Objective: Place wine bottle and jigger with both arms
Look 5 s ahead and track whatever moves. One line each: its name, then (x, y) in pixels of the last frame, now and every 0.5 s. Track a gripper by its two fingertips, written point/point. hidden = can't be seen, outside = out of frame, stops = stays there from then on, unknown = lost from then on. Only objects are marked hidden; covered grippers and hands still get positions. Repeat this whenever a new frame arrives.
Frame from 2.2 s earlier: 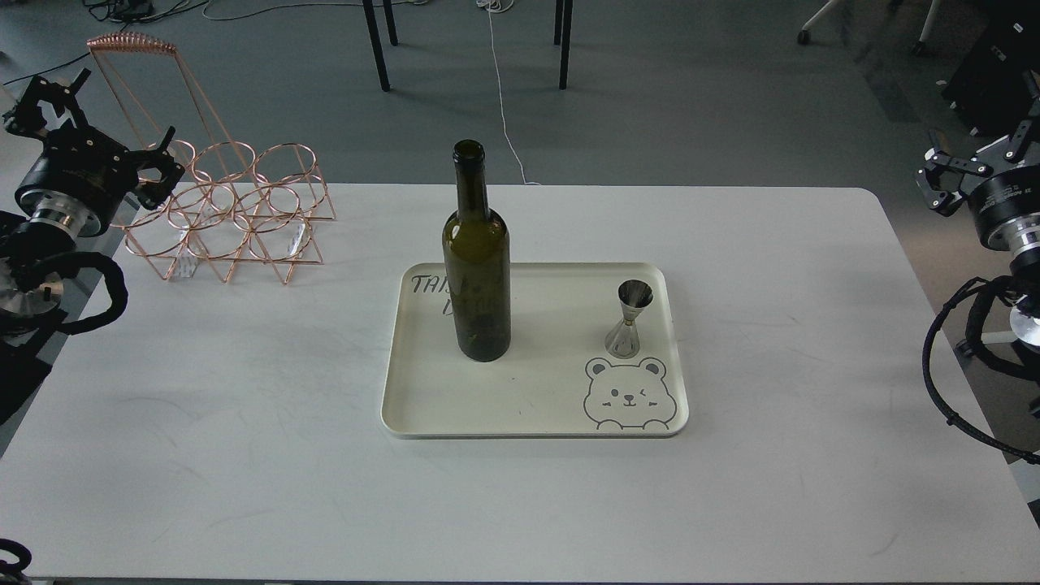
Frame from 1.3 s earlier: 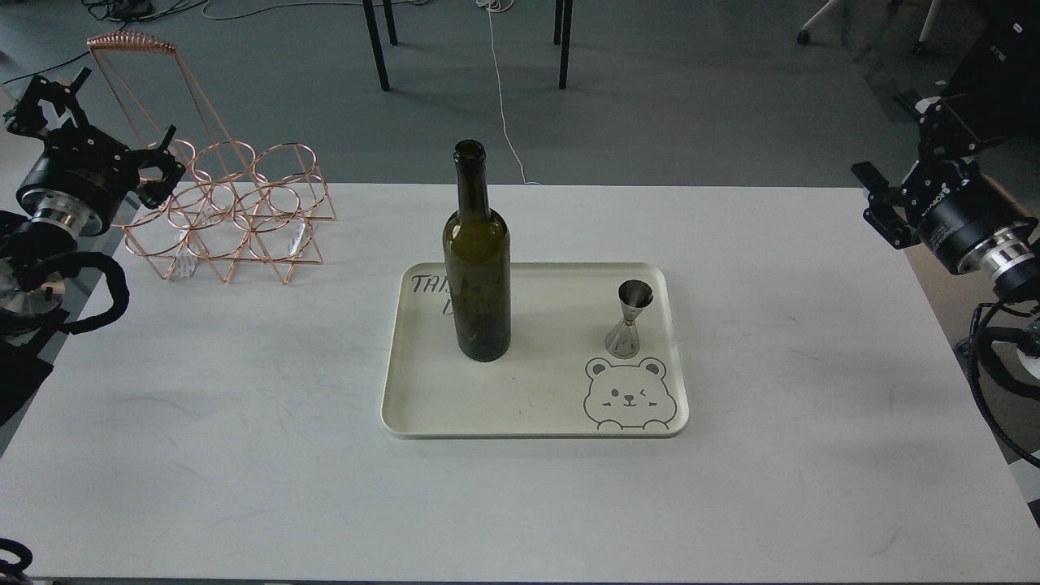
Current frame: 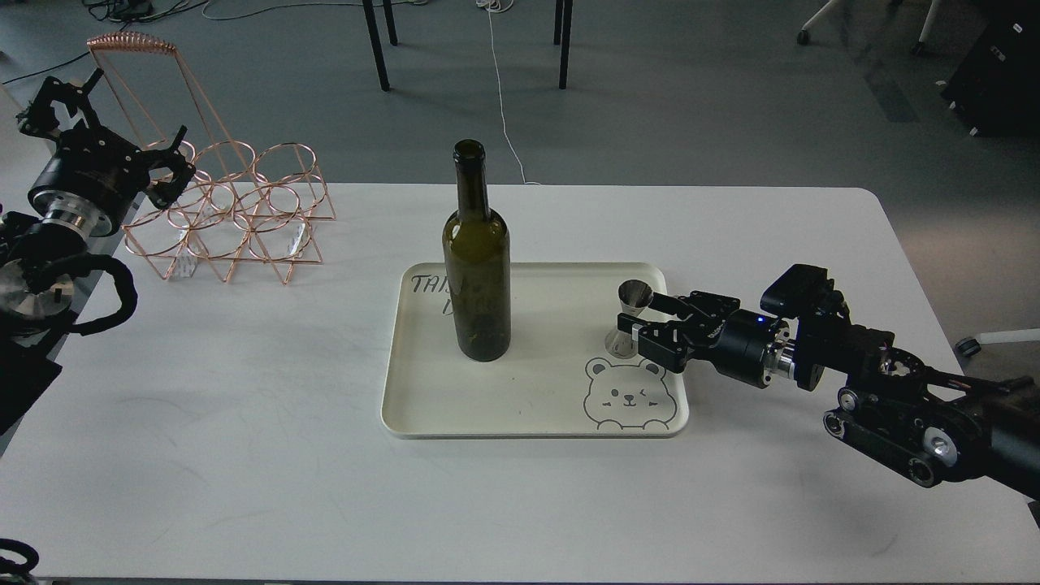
steel jigger: (629, 318) (626, 320) (679, 288) (784, 270) (865, 291) (847, 307) (840, 323) (843, 327) stops
robot's left gripper: (96, 76)/(175, 124) (83, 70)/(164, 120) (77, 62)/(159, 113) (54, 55)/(139, 107) (62, 57)/(146, 109) (60, 58)/(144, 110) (58, 57)/(143, 109) (53, 50)/(139, 102) outside/(129, 62) (194, 22)/(187, 86) (391, 166)/(337, 133)
robot's right gripper: (620, 323)/(647, 304) (610, 314)/(618, 309) (620, 272)/(625, 268) (779, 244)/(785, 241) (832, 265)/(841, 263) (821, 286)/(838, 283) (815, 302)/(841, 296) (845, 318)/(892, 308) (920, 135)/(959, 157) (927, 24)/(919, 82) outside/(959, 61)

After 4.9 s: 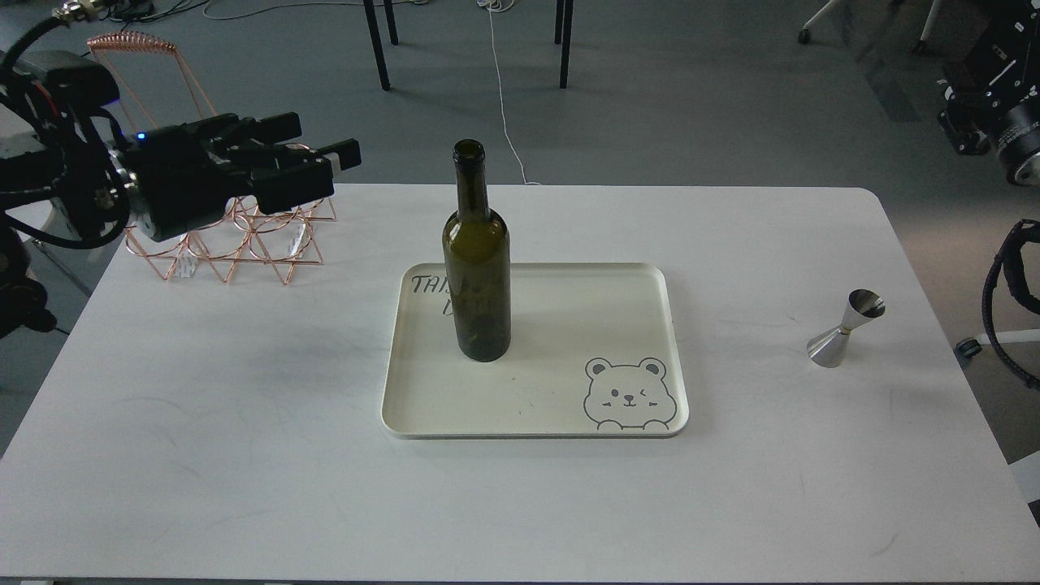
dark green wine bottle: (478, 265) (478, 265) (478, 265) (467, 252) (424, 204) (382, 156) (238, 87) (208, 111) (214, 115) stops
robot's left gripper: (350, 141)/(295, 122) (451, 204)/(404, 162) (491, 207)/(449, 169) (498, 182)/(476, 164) (480, 164)/(470, 155) (374, 44)/(365, 38) outside outside (202, 3)/outside outside outside

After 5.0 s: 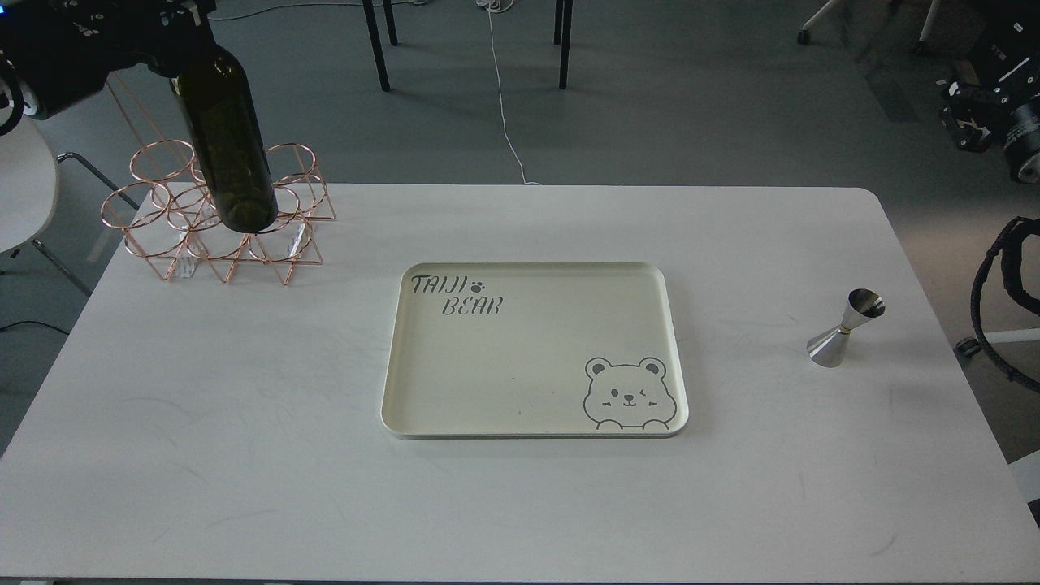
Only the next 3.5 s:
dark green wine bottle: (219, 114) (219, 106) (236, 114) (249, 159) (250, 179) stops
robot's left gripper: outside outside outside (234, 51)/(222, 45) (245, 80)/(190, 61) outside/(59, 16) outside/(1, 35) outside/(67, 117)
robot's right gripper: outside/(961, 54) outside/(960, 54) outside/(960, 54) outside/(960, 53) outside/(961, 53) outside/(969, 51) outside/(1004, 53) outside/(981, 97)

